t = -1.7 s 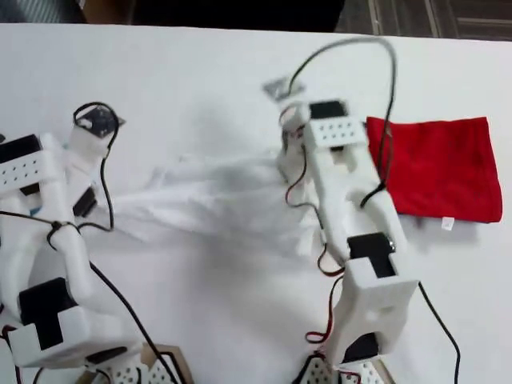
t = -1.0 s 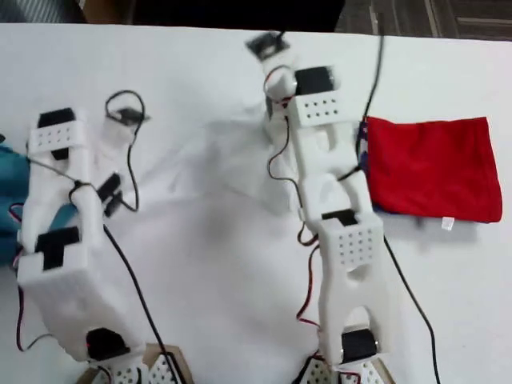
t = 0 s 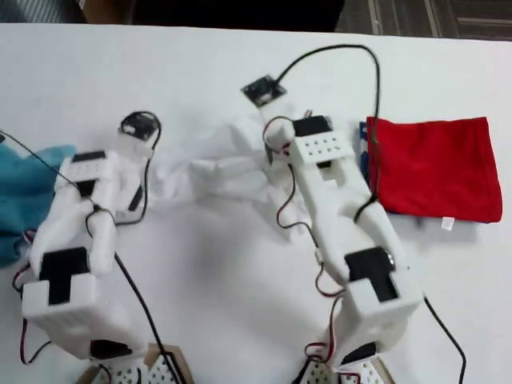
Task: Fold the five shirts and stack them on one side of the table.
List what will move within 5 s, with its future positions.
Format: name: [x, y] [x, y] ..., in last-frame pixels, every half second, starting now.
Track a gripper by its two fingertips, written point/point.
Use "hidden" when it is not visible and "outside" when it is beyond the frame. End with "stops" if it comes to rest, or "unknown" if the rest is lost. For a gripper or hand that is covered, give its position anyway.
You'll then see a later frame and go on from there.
right gripper: [276, 170]/[285, 166] [273, 168]/[286, 162] [271, 166]/[287, 158] [268, 164]/[288, 154] [264, 166]/[281, 158] [259, 169]/[273, 161] [258, 173]/[272, 164] [260, 177]/[274, 168] [261, 182]/[277, 171] [263, 180]/[278, 169] [266, 178]/[280, 167]

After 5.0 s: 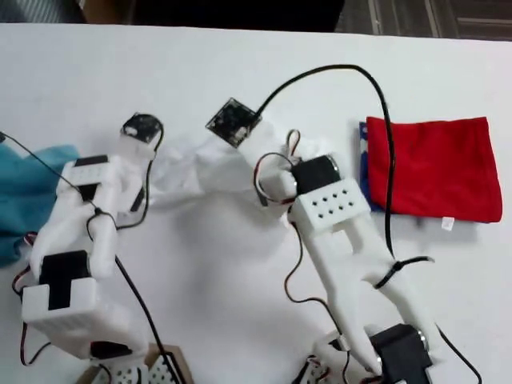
white printed T-shirt: [230, 170] [230, 174] [230, 175] [234, 169] [254, 144] [252, 133] [245, 125] [238, 118] [234, 118] [230, 170] [226, 164]
left gripper: [130, 202]/[134, 205] [130, 202]/[134, 205] [130, 202]/[134, 205] [126, 194]/[131, 197] [106, 155]/[111, 158] [91, 134]/[97, 138] [78, 118]/[85, 122] [66, 102]/[73, 106] [12, 90]/[22, 93] [6, 98]/[18, 102] [0, 86]/[10, 91]
right gripper: [266, 178]/[280, 167] [255, 186]/[276, 172] [245, 181]/[264, 168] [251, 171]/[258, 167] [317, 107]/[323, 104] [337, 69]/[344, 66] [347, 36]/[355, 33] [357, 4]/[366, 1] [384, 6]/[395, 1] [410, 46]/[430, 26] [409, 40]/[428, 22]

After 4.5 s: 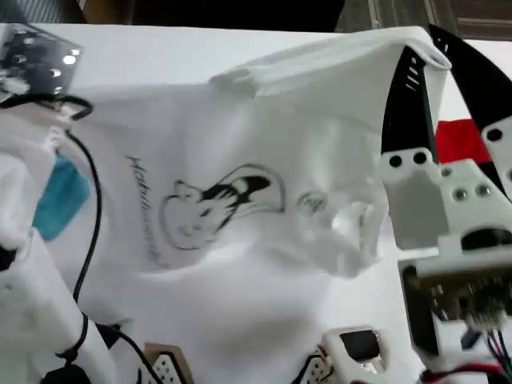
white printed T-shirt: [230, 170] [226, 164] [228, 179] [230, 195] [219, 174] [225, 159] [230, 153] [233, 157] [230, 144] [228, 137] [229, 149]
left gripper: [6, 98]/[18, 102] [0, 86]/[10, 91] [0, 106]/[10, 111] [0, 125]/[10, 131] [37, 86]/[46, 90] [64, 100]/[71, 103] [86, 119]/[92, 122] [98, 133]/[103, 136] [102, 95]/[108, 98] [107, 71]/[112, 73] [116, 98]/[121, 100]
right gripper: [410, 46]/[430, 26] [409, 40]/[428, 22] [425, 76]/[447, 55] [442, 112]/[466, 89] [368, 2]/[382, 0] [344, 25]/[354, 22] [331, 49]/[338, 46] [331, 66]/[338, 64] [324, 44]/[330, 41] [318, 35]/[324, 32] [323, 67]/[328, 65]

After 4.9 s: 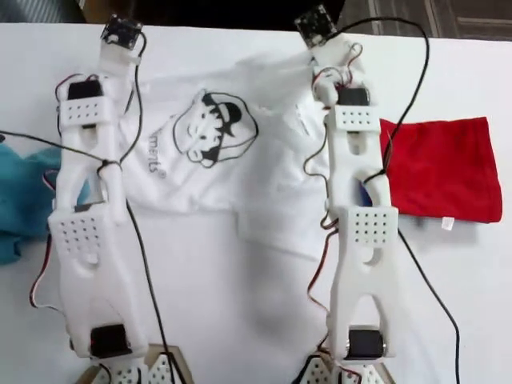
white printed T-shirt: [229, 146] [232, 159] [232, 163] [227, 147] [228, 135] [239, 174] [236, 228] [231, 256] [230, 256] [227, 233] [223, 181]
left gripper: [114, 92]/[119, 94] [124, 122]/[129, 125] [119, 129]/[124, 132] [92, 88]/[98, 91] [52, 63]/[60, 66] [15, 128]/[26, 133] [3, 159]/[14, 166] [9, 178]/[17, 187] [22, 189]/[29, 199] [35, 150]/[43, 157] [68, 90]/[75, 93]
right gripper: [320, 62]/[326, 60] [333, 86]/[338, 84] [334, 98]/[340, 95] [349, 63]/[355, 60] [378, 20]/[387, 16] [431, 106]/[447, 82] [450, 175]/[469, 147] [454, 196]/[474, 167] [445, 168]/[464, 140] [390, 104]/[404, 88] [322, 23]/[330, 19]

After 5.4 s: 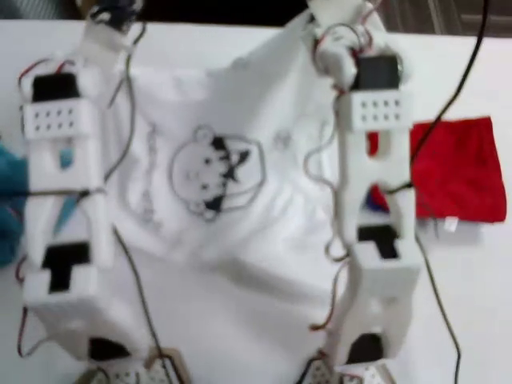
white printed T-shirt: [226, 174] [227, 188] [228, 203] [229, 211] [229, 217] [229, 219] [229, 219] stops
left gripper: [99, 82]/[105, 85] [105, 119]/[110, 122] [106, 146]/[111, 149] [105, 177]/[110, 180] [106, 223]/[110, 226] [107, 242]/[112, 246] [106, 246]/[113, 251] [105, 249]/[114, 256] [104, 246]/[114, 255] [102, 221]/[114, 229] [101, 196]/[114, 204]
right gripper: [317, 18]/[323, 14] [318, 69]/[325, 66] [318, 114]/[324, 110] [322, 162]/[328, 158] [328, 220]/[334, 217] [329, 238]/[335, 235] [329, 248]/[338, 243] [328, 257]/[341, 250] [328, 259]/[344, 251] [328, 233]/[345, 225] [328, 207]/[347, 199]

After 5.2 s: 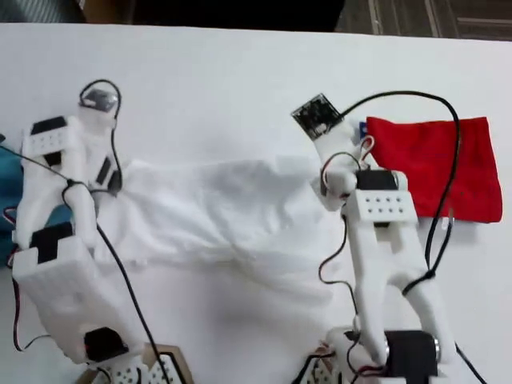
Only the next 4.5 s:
white printed T-shirt: [224, 218] [224, 218] [224, 219] [224, 220] [224, 216] [225, 208] [226, 201] [228, 203] stops
left gripper: [100, 186]/[114, 194] [108, 170]/[118, 177] [118, 178]/[122, 182] [110, 176]/[114, 179] [107, 160]/[111, 163] [107, 135]/[112, 138] [106, 110]/[112, 113] [113, 134]/[122, 140] [131, 141]/[141, 148] [122, 166]/[132, 173]
right gripper: [328, 197]/[347, 189] [326, 198]/[346, 190] [297, 196]/[316, 186] [302, 190]/[311, 185] [306, 186]/[312, 182] [309, 183]/[315, 180] [313, 180]/[318, 177] [314, 179]/[319, 176] [312, 181]/[321, 177] [310, 198]/[327, 190]

